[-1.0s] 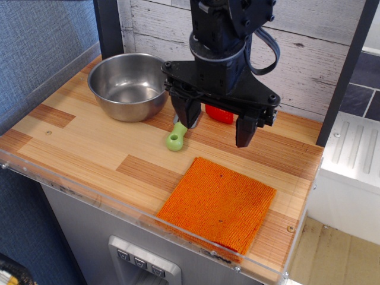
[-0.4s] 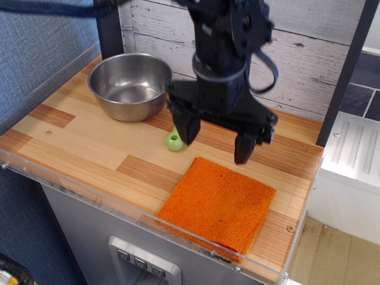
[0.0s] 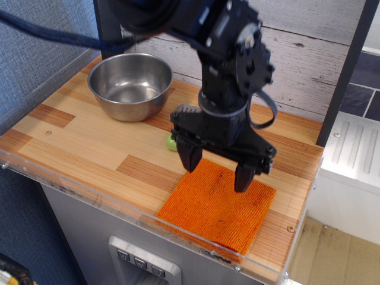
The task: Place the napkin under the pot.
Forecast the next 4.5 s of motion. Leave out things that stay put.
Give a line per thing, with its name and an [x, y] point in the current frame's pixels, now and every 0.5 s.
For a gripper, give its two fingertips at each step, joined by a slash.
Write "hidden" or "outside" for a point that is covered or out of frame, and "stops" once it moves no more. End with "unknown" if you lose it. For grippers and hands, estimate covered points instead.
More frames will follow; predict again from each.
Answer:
orange cloth napkin: [217, 207] [217, 207] [211, 205] [197, 202] [164, 190] [132, 175] [104, 160] [83, 148] [92, 147] [94, 149]
black robot gripper: [191, 172]/[240, 191] [197, 198]/[245, 217] [192, 209]/[237, 227] [178, 205]/[222, 222] [142, 192]/[185, 206] [109, 176]/[151, 187] [82, 162]/[123, 168] [62, 148]/[103, 150] [68, 138]/[112, 139] [59, 106]/[108, 105]

